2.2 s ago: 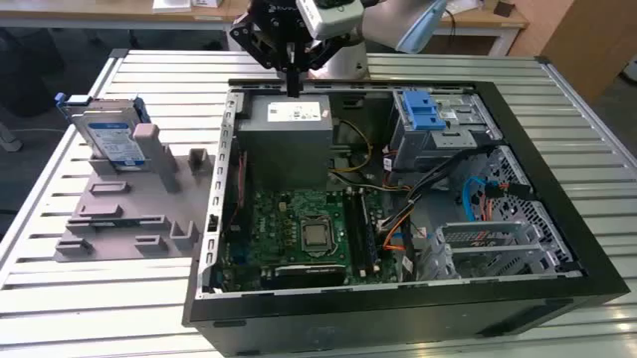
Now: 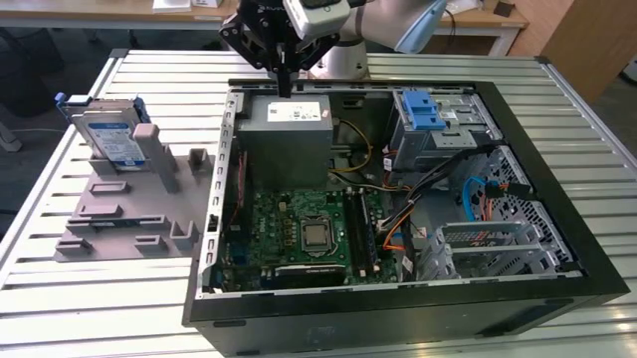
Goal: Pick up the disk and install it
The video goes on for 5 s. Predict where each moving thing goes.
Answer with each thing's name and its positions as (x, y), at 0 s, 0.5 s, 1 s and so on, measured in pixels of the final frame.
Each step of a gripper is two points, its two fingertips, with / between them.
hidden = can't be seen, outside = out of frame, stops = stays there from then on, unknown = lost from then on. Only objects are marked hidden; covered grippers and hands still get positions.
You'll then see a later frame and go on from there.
gripper: (288, 95)/(288, 95) (287, 95)/(287, 95) (286, 96)/(285, 96) (284, 96)/(284, 96) (282, 96)/(282, 96) (281, 96)/(281, 96) (280, 96)/(280, 96) (279, 96)/(278, 96) (276, 96)/(276, 96) stops

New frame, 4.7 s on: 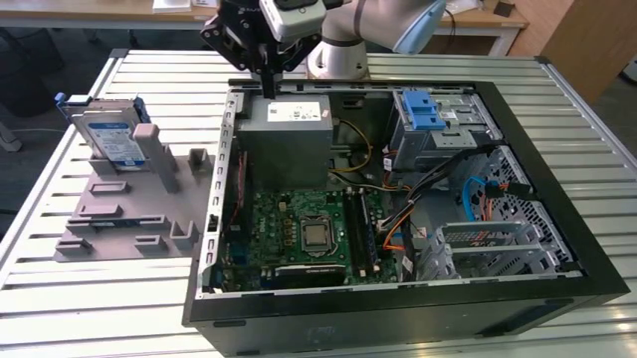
gripper: (273, 96)/(273, 96) (271, 97)/(270, 97) (269, 98)/(268, 98) (267, 98)/(266, 98) (265, 99)/(264, 99) (262, 99)/(261, 99) (256, 100)/(255, 100) (251, 100)/(251, 100) (246, 101)/(246, 101) (242, 102)/(242, 101) (238, 102)/(238, 102)

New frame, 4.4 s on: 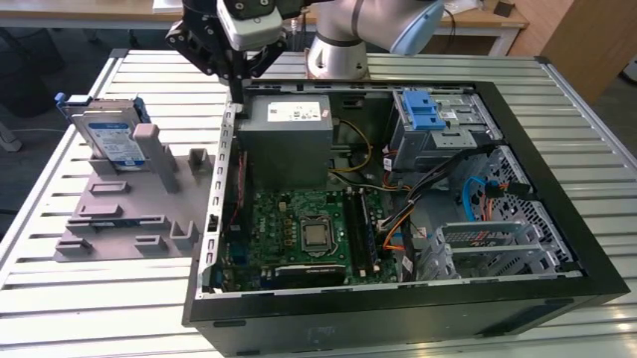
gripper: (243, 101)/(243, 101) (239, 102)/(238, 102) (235, 102)/(235, 102) (231, 103)/(231, 103) (228, 103)/(227, 103) (224, 104)/(223, 103) (219, 104)/(218, 104) (214, 103)/(213, 103) (206, 102)/(205, 102) (200, 102)/(199, 102) (196, 102)/(195, 102)

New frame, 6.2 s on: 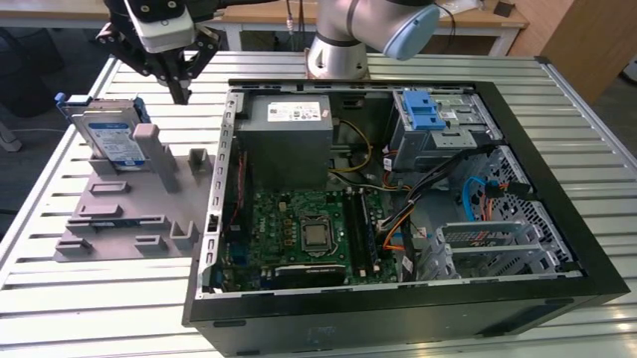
gripper: (186, 102)/(185, 102) (181, 102)/(180, 102) (177, 100)/(177, 100) (174, 98)/(173, 98) (173, 97)/(173, 97) (168, 95)/(167, 95) (160, 93)/(160, 93) (154, 91)/(154, 91) (150, 89)/(149, 89) (146, 88)/(145, 88) (142, 86)/(141, 86)

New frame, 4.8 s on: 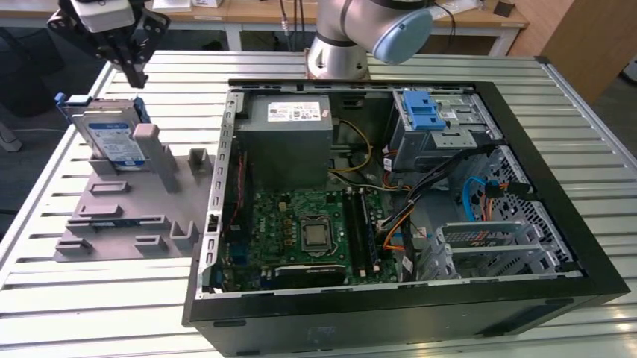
gripper: (143, 87)/(143, 87) (139, 86)/(139, 86) (136, 85)/(135, 85) (132, 85)/(132, 85) (128, 84)/(128, 84) (124, 83)/(124, 83) (120, 83)/(119, 83) (115, 82)/(114, 82) (110, 82)/(110, 82) (104, 82)/(104, 82) (99, 83)/(98, 83)

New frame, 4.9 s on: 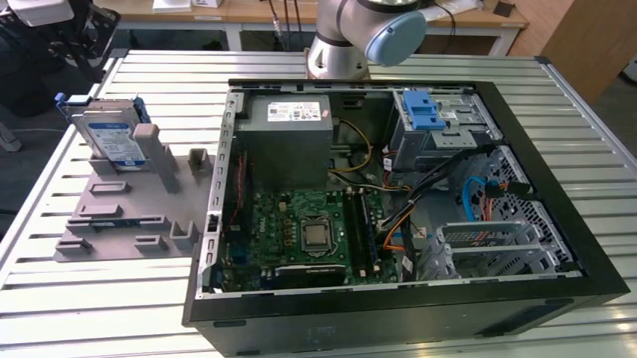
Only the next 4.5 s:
gripper: (99, 82)/(99, 82) (96, 86)/(95, 86) (90, 87)/(90, 87) (84, 87)/(84, 87) (79, 87)/(79, 87) (77, 88)/(76, 88) stops

